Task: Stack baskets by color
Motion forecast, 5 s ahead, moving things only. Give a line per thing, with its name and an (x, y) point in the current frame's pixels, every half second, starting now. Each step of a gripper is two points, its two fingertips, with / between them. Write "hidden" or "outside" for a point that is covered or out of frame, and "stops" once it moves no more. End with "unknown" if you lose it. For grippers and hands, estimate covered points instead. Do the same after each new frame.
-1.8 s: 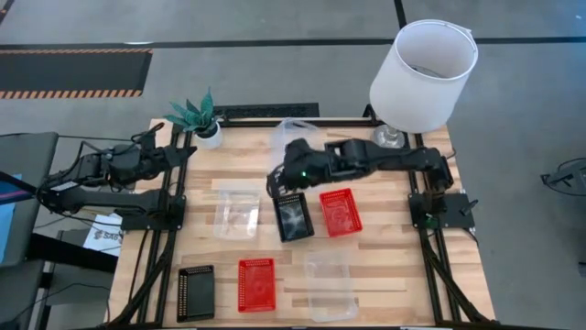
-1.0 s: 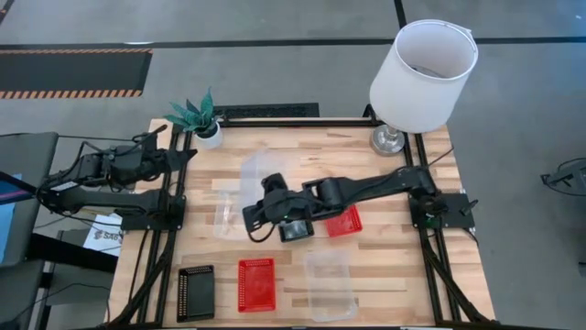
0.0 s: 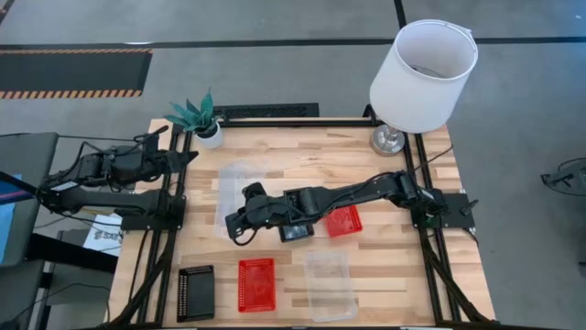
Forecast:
clear plastic container: (243, 191) (245, 189) (249, 191) (242, 198) (246, 198) (253, 195) (257, 197) (255, 200) stops
clear plastic container: (237, 210) (237, 210) (237, 210) (240, 210) (243, 209) (250, 208) (254, 207) stops
robot's right gripper: (229, 217)/(229, 217) (232, 214)/(232, 214) (234, 217)/(234, 217) (228, 225)/(228, 225) (231, 222)/(231, 222) (239, 219)/(239, 219) (244, 220)/(245, 220) (243, 220)/(246, 218) (245, 220)/(248, 218) (255, 201)/(262, 192) (265, 171)/(268, 159)

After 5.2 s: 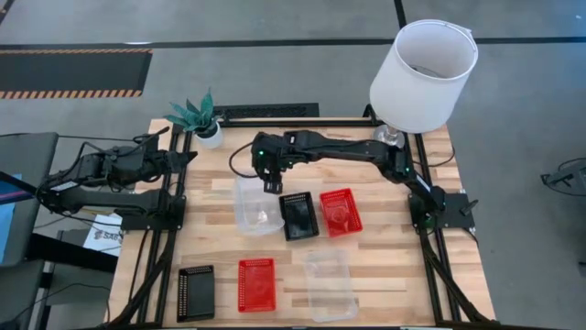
robot's right gripper: (263, 177)/(265, 163) (266, 180)/(267, 167) (264, 181)/(264, 173) (265, 181)/(265, 175) (262, 175)/(262, 171) (263, 175)/(263, 174) (267, 169)/(267, 169) (272, 173)/(272, 173) (277, 173)/(277, 173) (276, 172)/(276, 172) (279, 178)/(279, 178)

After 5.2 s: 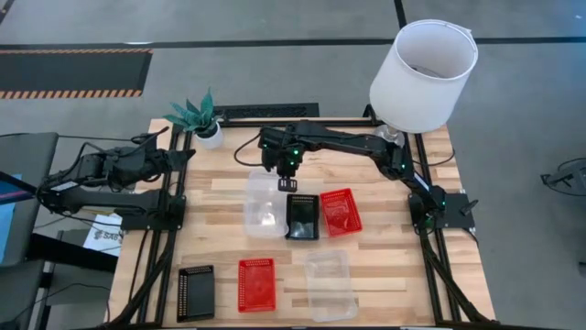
robot's left gripper: (191, 151)/(196, 151) (190, 151)/(196, 151) (190, 151)/(196, 151) (190, 151)/(196, 151) (190, 152)/(196, 152) (190, 152)/(196, 152) (198, 171)/(202, 174) (200, 183)/(202, 187) stops
robot's right gripper: (281, 178)/(281, 178) (285, 179)/(285, 179) (289, 180)/(289, 180) (287, 180)/(287, 179) (282, 179)/(282, 174) (284, 173)/(286, 162) (323, 182)/(326, 172) (333, 264)/(338, 252) (320, 322)/(322, 309) (303, 303)/(313, 294) (303, 291)/(315, 282)

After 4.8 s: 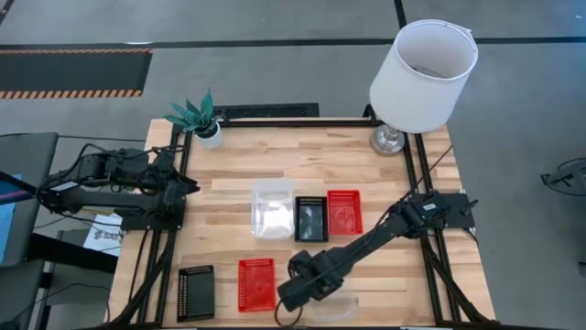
clear plastic container: (330, 285) (330, 285) (328, 285) (323, 280) (333, 281) (310, 235) (296, 207) (286, 199) stops
robot's right gripper: (305, 292)/(318, 283) (303, 289)/(315, 282) (305, 288)/(310, 284) (307, 285)/(307, 285) (314, 277)/(314, 277) (295, 233)/(295, 233) (275, 196)/(275, 196) (271, 194)/(271, 194) (264, 197)/(264, 197) stops

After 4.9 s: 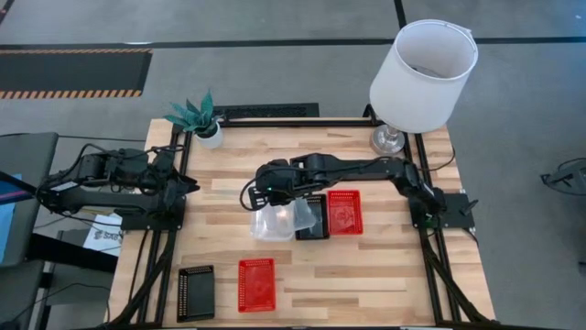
clear plastic container: (272, 210) (273, 211) (274, 213) (276, 214) (284, 217) (289, 219) (291, 218) (293, 215) (295, 214) (297, 213) (301, 211)
clear plastic container: (272, 212) (273, 213) (274, 214) (276, 216) (284, 218) (289, 220) (291, 219) (293, 216) (295, 215) (297, 214) (301, 212)
clear plastic container: (284, 203) (283, 204) (283, 206) (283, 208) (286, 211) (288, 214) (292, 211) (293, 210) (295, 209) (299, 207) (302, 206)
black plastic basket: (311, 217) (312, 217) (313, 217) (316, 217) (323, 218) (328, 218) (329, 217) (331, 217) (334, 216) (337, 215) (341, 214)
red plastic basket: (344, 213) (345, 212) (346, 212) (348, 211) (354, 209) (358, 208) (359, 208) (361, 207) (364, 206) (366, 205) (370, 204)
robot's right gripper: (268, 199)/(268, 199) (258, 198)/(258, 198) (267, 201)/(267, 201) (267, 203)/(267, 203) (266, 214)/(266, 214) (269, 211)/(269, 211) (273, 207)/(273, 207) (274, 207)/(274, 207) (278, 205)/(278, 205) (281, 203)/(281, 203) (284, 205)/(284, 205)

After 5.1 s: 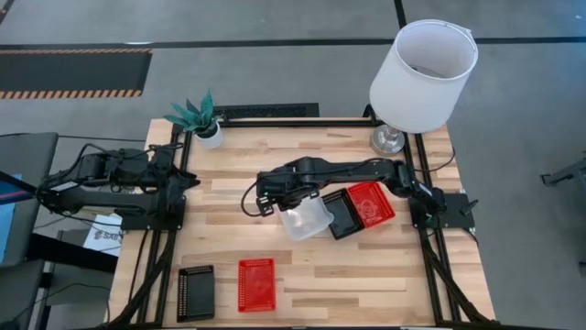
clear plastic container: (302, 211) (299, 212) (298, 211) (281, 205) (281, 205) (281, 205) (265, 212) stops
clear plastic container: (302, 212) (299, 213) (298, 212) (281, 206) (281, 206) (281, 206) (265, 213) stops
clear plastic container: (303, 206) (299, 209) (298, 209) (281, 204) (281, 204) (281, 204) (265, 211) stops
black plastic basket: (342, 214) (342, 213) (342, 213) (342, 213) (342, 213) (342, 213) (342, 213) (342, 213) (333, 212) (324, 210) (320, 210)
red plastic basket: (371, 204) (373, 202) (373, 202) (373, 202) (373, 202) (373, 202) (373, 202) (373, 202) (365, 209) (357, 216) (353, 219)
robot's right gripper: (283, 205)/(283, 205) (276, 213)/(278, 212) (263, 203)/(272, 200) (245, 171)/(252, 171) (305, 168)/(310, 164) (313, 193)/(316, 191) (295, 205)/(299, 203) (344, 191)/(347, 189) (370, 209)/(371, 208) (343, 224)/(344, 224) (344, 211)/(345, 210)

